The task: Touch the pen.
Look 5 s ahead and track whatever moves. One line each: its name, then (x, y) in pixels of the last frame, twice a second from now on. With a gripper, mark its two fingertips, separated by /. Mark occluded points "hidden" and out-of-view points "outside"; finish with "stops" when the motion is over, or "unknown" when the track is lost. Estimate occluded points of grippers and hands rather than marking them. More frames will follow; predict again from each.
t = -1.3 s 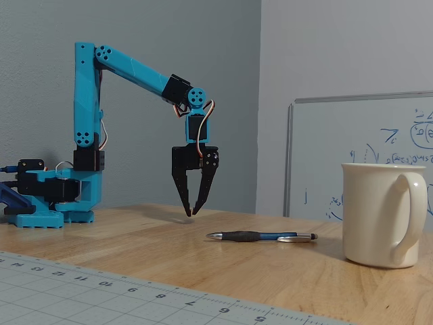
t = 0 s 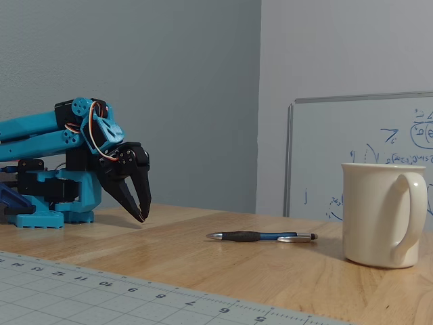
black robot gripper: (142, 222)/(145, 219) (156, 195)/(159, 192) (201, 178)/(205, 175) (225, 189)/(228, 186) (225, 211)/(228, 208) (225, 234)/(229, 231) (225, 235)/(228, 233) (225, 236)/(228, 235) (229, 235)/(232, 233) (229, 233)/(233, 232) (236, 228)/(240, 226)

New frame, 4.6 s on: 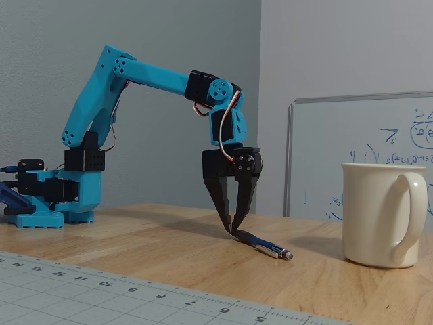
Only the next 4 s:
black robot gripper: (229, 233)/(233, 232) (238, 227)/(242, 225) (243, 223)/(247, 220) (242, 224)/(246, 221) (233, 232)/(236, 230) (233, 234)/(237, 232) (237, 234)/(240, 232) stops

